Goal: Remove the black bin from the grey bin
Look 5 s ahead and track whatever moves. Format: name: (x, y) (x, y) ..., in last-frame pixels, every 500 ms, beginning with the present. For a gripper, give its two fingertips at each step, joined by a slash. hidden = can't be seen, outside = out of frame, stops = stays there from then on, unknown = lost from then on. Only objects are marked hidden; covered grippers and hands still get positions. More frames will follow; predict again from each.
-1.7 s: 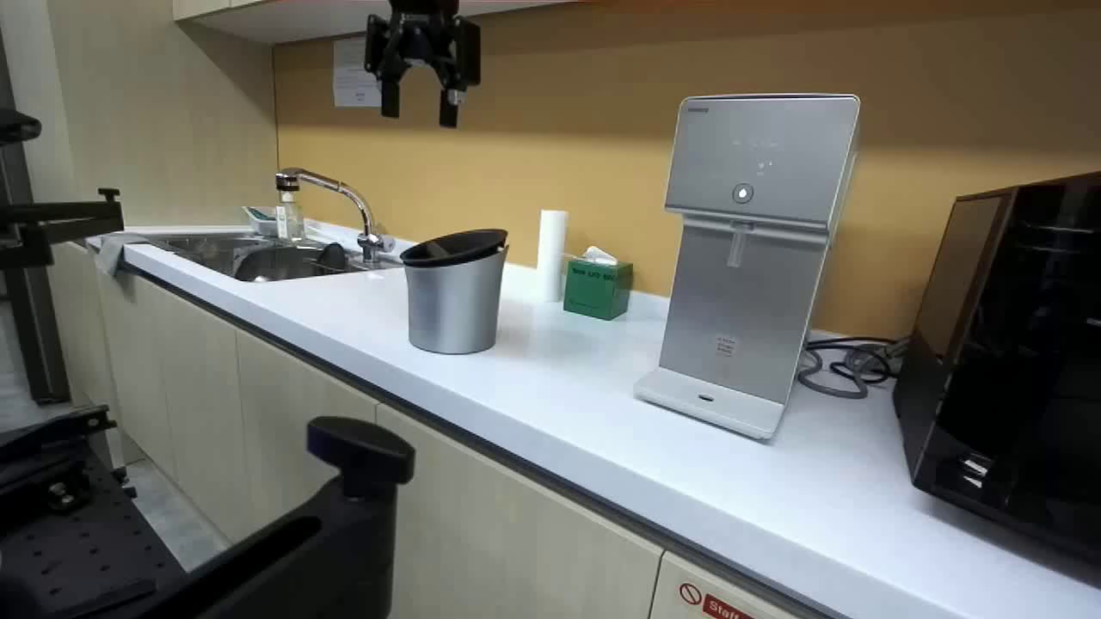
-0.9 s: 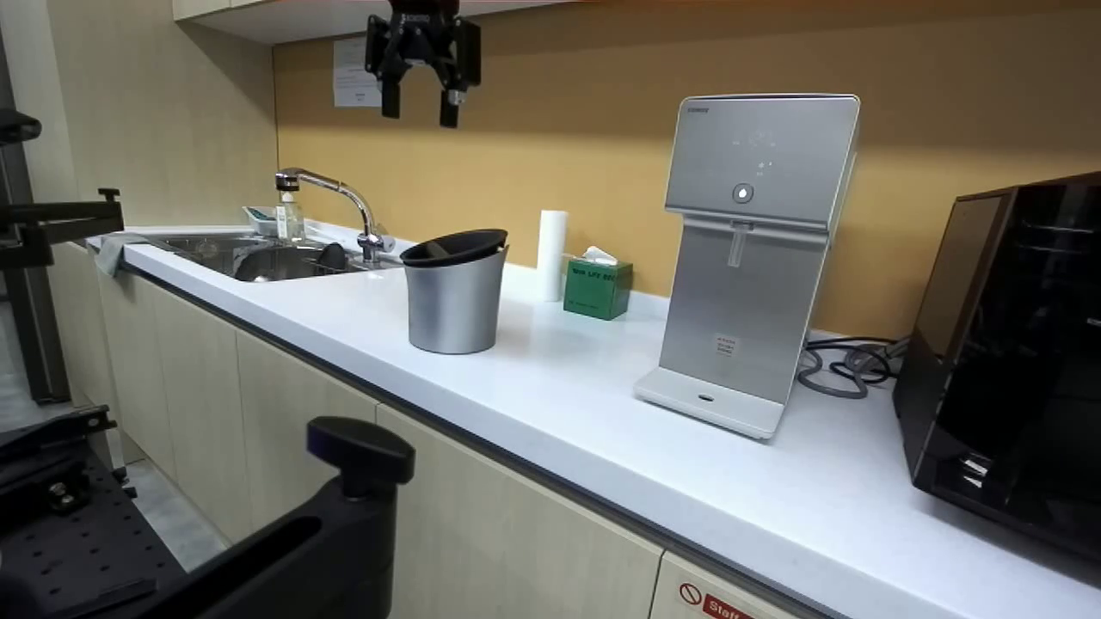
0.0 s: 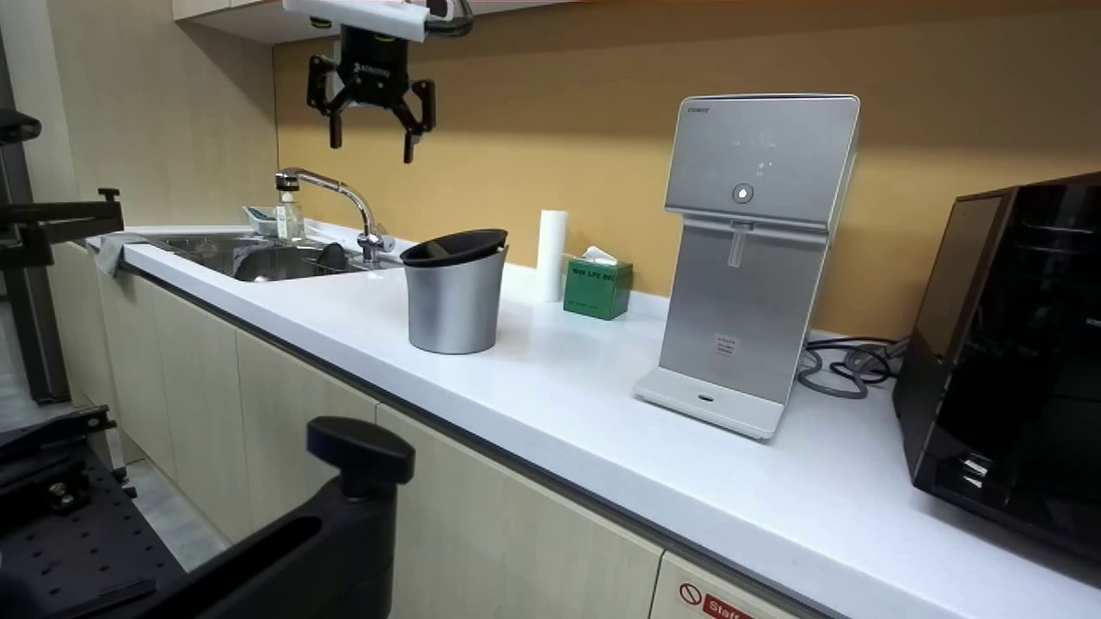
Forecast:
gripper: (406, 161)/(340, 148) (406, 170)/(340, 161) (412, 173)/(348, 175) (410, 206)/(353, 215) (418, 222)/(362, 229) (439, 228)/(384, 237) (463, 237)/(412, 249) (479, 242)/(430, 255) (484, 257)/(435, 270) (470, 271)/(438, 278) (450, 279)/(438, 280)

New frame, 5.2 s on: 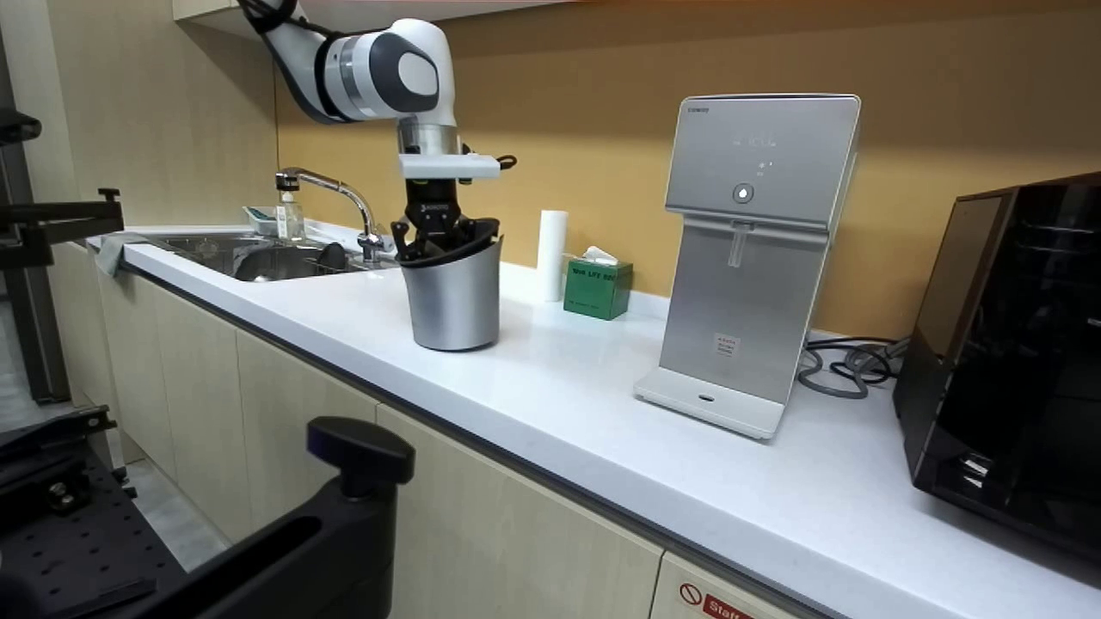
black bin: (452, 284) (457, 264) (475, 217) (507, 182) (532, 181) (542, 182) (574, 181) (578, 201) (563, 242) (546, 286) (525, 320)
gripper: (442, 280)/(437, 280) (447, 263)/(442, 263) (463, 216)/(458, 216) (503, 180)/(498, 180) (521, 179)/(516, 179) (524, 183)/(519, 183) (568, 175)/(563, 175) (569, 196)/(563, 195) (553, 235)/(547, 233) (535, 279)/(528, 278) (514, 318)/(508, 318)

